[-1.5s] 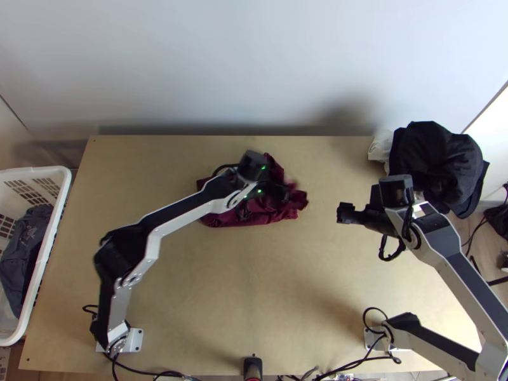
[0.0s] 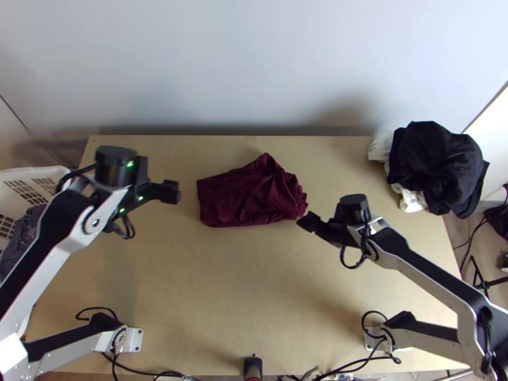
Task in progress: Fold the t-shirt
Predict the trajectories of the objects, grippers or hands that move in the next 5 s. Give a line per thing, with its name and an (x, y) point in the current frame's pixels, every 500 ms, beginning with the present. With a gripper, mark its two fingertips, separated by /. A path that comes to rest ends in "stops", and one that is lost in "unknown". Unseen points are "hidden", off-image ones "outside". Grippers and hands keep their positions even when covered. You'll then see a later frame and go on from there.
maroon t-shirt: (252, 195) (250, 195) (248, 194) (245, 193) (237, 192) (276, 164) (338, 133) (414, 103) (475, 102) (471, 125) (450, 148)
robot's left gripper: (145, 179)/(176, 185) (123, 187)/(156, 191) (117, 189)/(151, 193) (113, 191)/(147, 196) (105, 196)/(139, 200) (103, 199)/(137, 203) (107, 200)/(141, 204) (111, 203)/(143, 208) (112, 208)/(144, 213) (111, 214)/(143, 218) (111, 216)/(143, 220)
robot's right gripper: (294, 220)/(315, 232) (274, 215)/(293, 225) (262, 203)/(281, 214) (249, 186)/(265, 195) (247, 182)/(250, 182) (272, 149)/(275, 149) (335, 116)/(338, 117) (420, 79)/(423, 81) (504, 61)/(507, 65) (486, 105)/(488, 108) (435, 158)/(438, 160)

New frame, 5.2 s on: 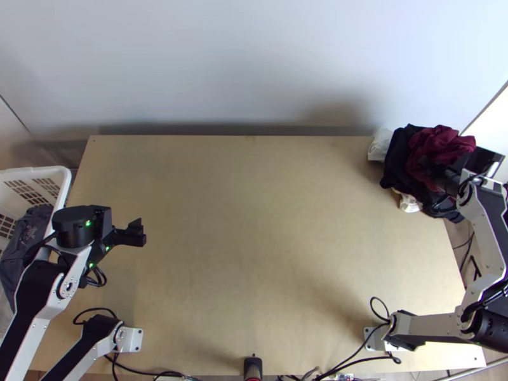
maroon t-shirt: (441, 156) (453, 147) (463, 142) (458, 149) (455, 156) (445, 159) (437, 169) (430, 184) (427, 207) (422, 230) (413, 241)
black garment: (422, 164) (425, 164) (428, 164) (427, 166) (424, 168) (422, 168) (420, 169) (419, 170) (416, 176) (410, 184) (399, 189)
robot's left gripper: (110, 216)/(142, 221) (103, 218)/(136, 223) (105, 222)/(137, 226) (102, 224)/(135, 229) (102, 225)/(134, 230) (103, 223)/(135, 228) (95, 220)/(128, 225) (93, 221)/(126, 227) (90, 223)/(124, 228) (86, 225)/(120, 228) (88, 229)/(121, 230)
robot's right gripper: (428, 166)/(431, 168) (442, 155)/(445, 157) (458, 132)/(461, 134) (434, 150)/(452, 159) (425, 157)/(449, 169) (410, 163)/(436, 174) (393, 186)/(419, 195) (392, 200)/(418, 209) (395, 218)/(423, 219) (394, 222)/(424, 219) (381, 202)/(409, 207)

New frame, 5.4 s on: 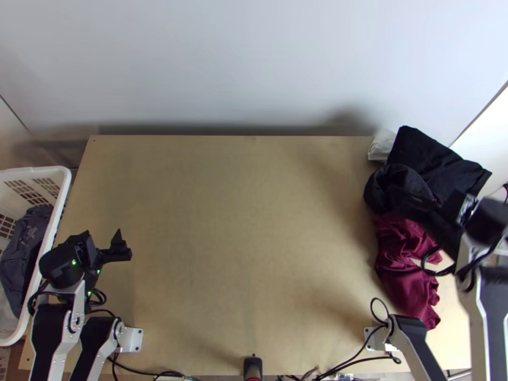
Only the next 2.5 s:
maroon t-shirt: (409, 266) (410, 258) (411, 254) stops
robot's left gripper: (89, 232)/(122, 231) (99, 236)/(129, 234) (104, 233)/(132, 231) (117, 235)/(144, 236) (120, 237)/(148, 238) (121, 237)/(148, 239)
robot's right gripper: (388, 183)/(411, 193) (384, 201)/(406, 209) (379, 213)/(405, 216) (361, 230)/(387, 228) (355, 237)/(380, 234) (354, 237)/(380, 235)

